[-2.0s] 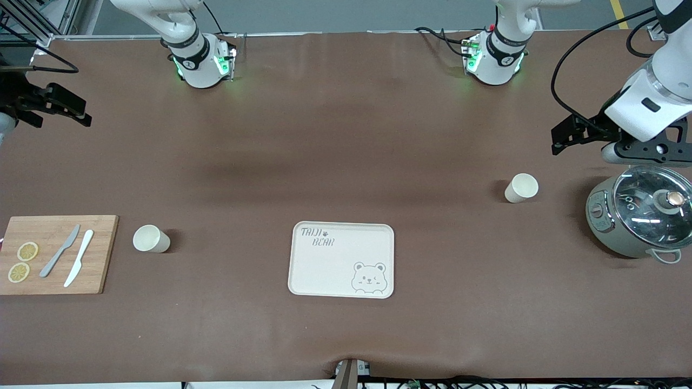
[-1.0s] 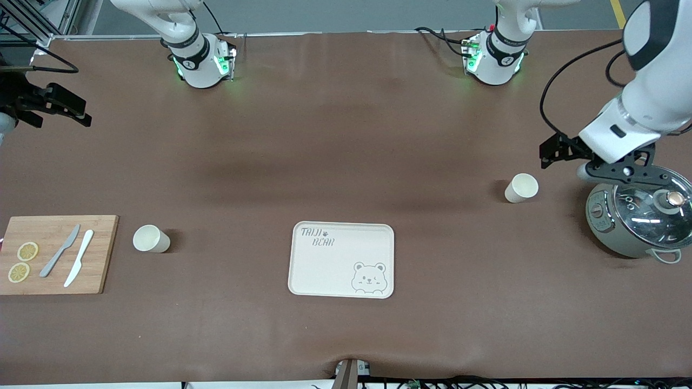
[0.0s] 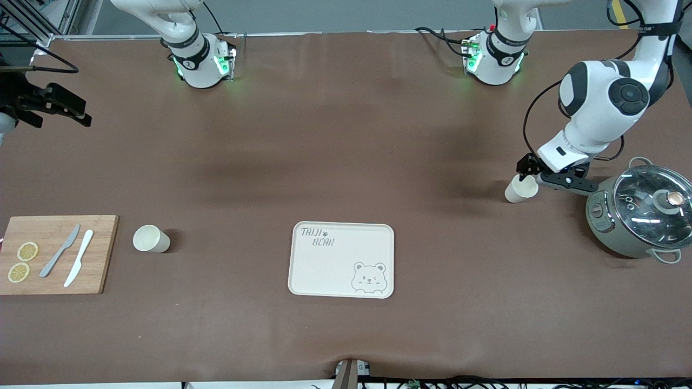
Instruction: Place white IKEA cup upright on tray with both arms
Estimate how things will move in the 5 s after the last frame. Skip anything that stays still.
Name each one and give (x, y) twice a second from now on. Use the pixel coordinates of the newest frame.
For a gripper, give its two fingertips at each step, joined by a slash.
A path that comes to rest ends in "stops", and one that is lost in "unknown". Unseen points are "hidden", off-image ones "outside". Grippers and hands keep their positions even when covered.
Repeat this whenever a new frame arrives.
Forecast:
white cup: (521, 188) (521, 188) (521, 188) (521, 188) (521, 188) (529, 189) (529, 195) (523, 200) (508, 207) (471, 221) (432, 233)
robot's left gripper: (526, 173)/(559, 180) (532, 173)/(563, 180) (529, 178)/(559, 185) (529, 179)/(559, 186) (537, 182)/(548, 185) (546, 184)/(548, 185) (545, 191)/(547, 192) (540, 196)/(542, 197) (528, 207)/(530, 207) (484, 221)/(486, 222) (447, 233)/(449, 233)

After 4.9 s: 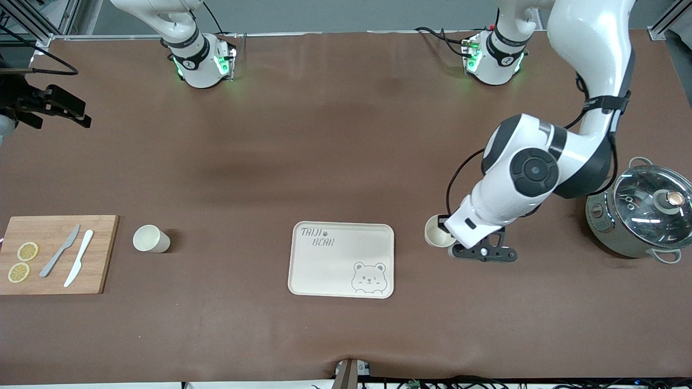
white cup: (441, 231) (399, 238) (378, 242) (370, 243) (361, 243) stops
robot's left gripper: (455, 231)/(456, 231) (413, 234)/(415, 234) (393, 241)/(395, 241) (382, 243)/(384, 243) (376, 240)/(377, 240) (375, 241)/(377, 241) (372, 242)/(379, 242) (362, 242)/(390, 241) (369, 239)/(400, 237) (423, 223)/(460, 223) (497, 214)/(539, 217)
robot's right gripper: (44, 125)/(88, 123) (44, 125)/(88, 124) (45, 126)/(89, 125) (45, 126)/(90, 125) (45, 126)/(90, 125) (46, 126)/(90, 125) (46, 127)/(90, 126) (56, 140)/(97, 140) (75, 179)/(112, 181) (94, 219)/(126, 221) (106, 239)/(134, 240)

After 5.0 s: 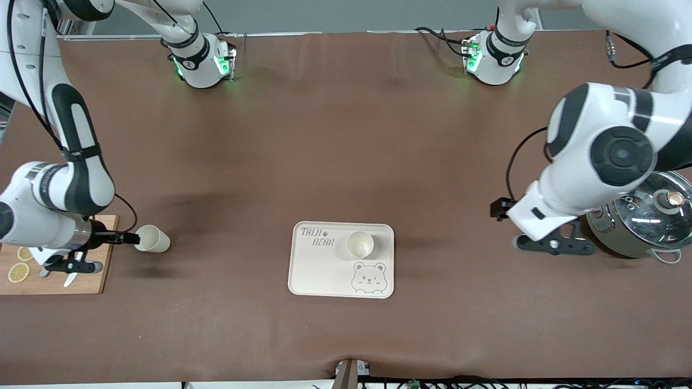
white cup: (151, 239) (151, 239) (153, 244) (200, 254) (241, 252) (280, 248) (306, 245) stops
robot's left gripper: (500, 215)/(542, 217) (538, 216)/(581, 218) (551, 186)/(596, 186) (545, 158)/(589, 157) (548, 143)/(592, 141) (567, 138)/(612, 138) (565, 142)/(609, 142) (568, 144)/(613, 144) stops
robot's right gripper: (108, 239)/(136, 241) (134, 240)/(142, 241) (138, 244)/(139, 244) (187, 254)/(188, 254) (252, 246)/(253, 247) (289, 240)/(290, 241) (293, 238)/(304, 243) (278, 231)/(306, 244) (226, 233)/(257, 247) (160, 224)/(196, 230) (89, 196)/(130, 195)

